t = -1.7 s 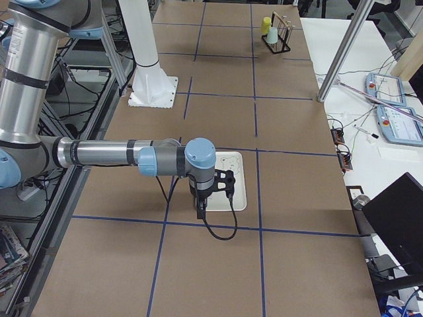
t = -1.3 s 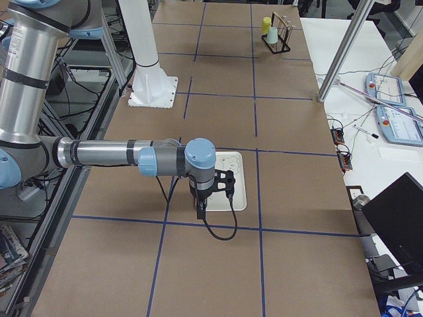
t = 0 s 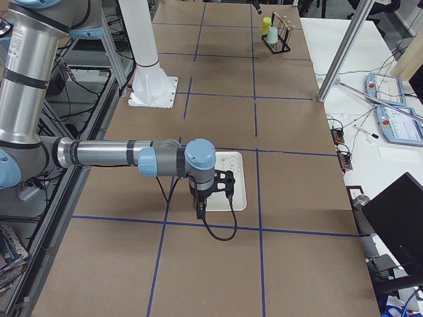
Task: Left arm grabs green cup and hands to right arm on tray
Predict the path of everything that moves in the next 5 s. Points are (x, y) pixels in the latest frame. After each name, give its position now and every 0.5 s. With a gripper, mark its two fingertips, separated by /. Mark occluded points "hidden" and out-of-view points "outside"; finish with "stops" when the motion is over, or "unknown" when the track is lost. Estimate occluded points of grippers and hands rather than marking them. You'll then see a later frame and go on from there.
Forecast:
robot's left gripper: (255, 10)/(258, 16) (262, 16)/(267, 22) (266, 20)/(270, 25) (268, 25)/(272, 31) (269, 28)/(273, 34) (270, 30)/(274, 37) (270, 32)/(274, 38) stops

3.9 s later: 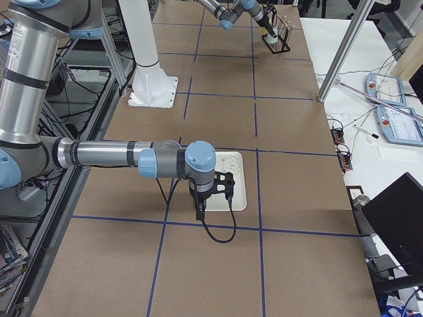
pale green cup: (272, 36) (272, 36) (272, 36) (272, 36) (272, 36) (272, 34) (272, 32) (273, 28) (274, 21) (275, 15) (265, 21)
robot's left gripper: (270, 33)/(273, 39) (270, 33)/(274, 40) (271, 34)/(275, 39) (271, 34)/(274, 39) (271, 34)/(274, 39) (272, 34)/(274, 39) (272, 31)/(274, 36) (272, 23)/(275, 28) (277, 9)/(279, 13) (275, 8)/(279, 9) (267, 23)/(271, 23)
robot's right gripper: (202, 194)/(201, 216) (202, 194)/(201, 216) (202, 194)/(201, 216) (202, 194)/(201, 216) (202, 194)/(201, 216) (202, 194)/(201, 216) (202, 194)/(201, 216) (202, 194)/(201, 216) (203, 191)/(203, 213) (215, 178)/(216, 201) (227, 148)/(225, 169)

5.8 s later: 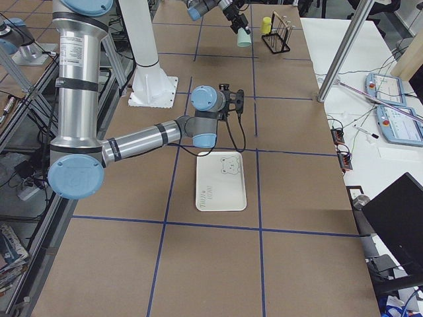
pale green cup: (244, 38) (230, 40) (217, 43) (205, 46) stops
robot's left gripper: (243, 40)/(247, 36) (224, 46)/(227, 39) (212, 48)/(214, 39) (207, 52)/(210, 43) (206, 55)/(208, 46) stops
robot's right gripper: (229, 94)/(228, 114) (215, 64)/(215, 83) (198, 50)/(198, 68) (194, 45)/(195, 61) (200, 45)/(199, 59) (204, 39)/(203, 54) (206, 38)/(205, 53) (206, 38)/(205, 52) (204, 38)/(204, 48) stops

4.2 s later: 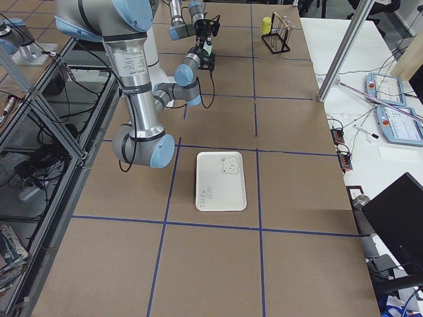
pale green cup: (204, 46) (204, 46) (204, 46) (204, 46) (204, 46) (203, 47) hidden hidden hidden (228, 90) (231, 111)
robot's left gripper: (206, 56)/(208, 47) (206, 56)/(208, 47) (206, 56)/(208, 47) (206, 56)/(208, 47) (205, 56)/(209, 44) (208, 54)/(212, 41) (218, 52)/(221, 39) (234, 54)/(239, 46) (243, 42)/(247, 40) (242, 21)/(243, 25) outside/(236, 2)
robot's right gripper: (204, 39)/(204, 47) (204, 40)/(204, 47) (204, 41)/(204, 47) (204, 43)/(204, 45) (204, 43)/(204, 44) (202, 43)/(202, 44) (200, 43)/(200, 43) (208, 50)/(208, 51) (222, 67)/(222, 68) (225, 80)/(225, 80) (229, 104)/(230, 105)

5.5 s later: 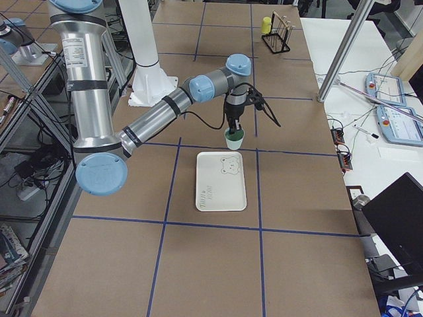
pale green cup: (234, 139) (232, 160) (229, 165) (226, 169) (224, 173) stops
robot's right gripper: (231, 132)/(231, 133) (227, 154)/(228, 155) (227, 158)/(227, 158) (223, 163)/(223, 164) (221, 167)/(221, 168) (221, 168)/(221, 169) (221, 157)/(224, 169) (220, 152)/(224, 168) (212, 176)/(217, 194) (204, 189)/(208, 210) (203, 193)/(205, 214)

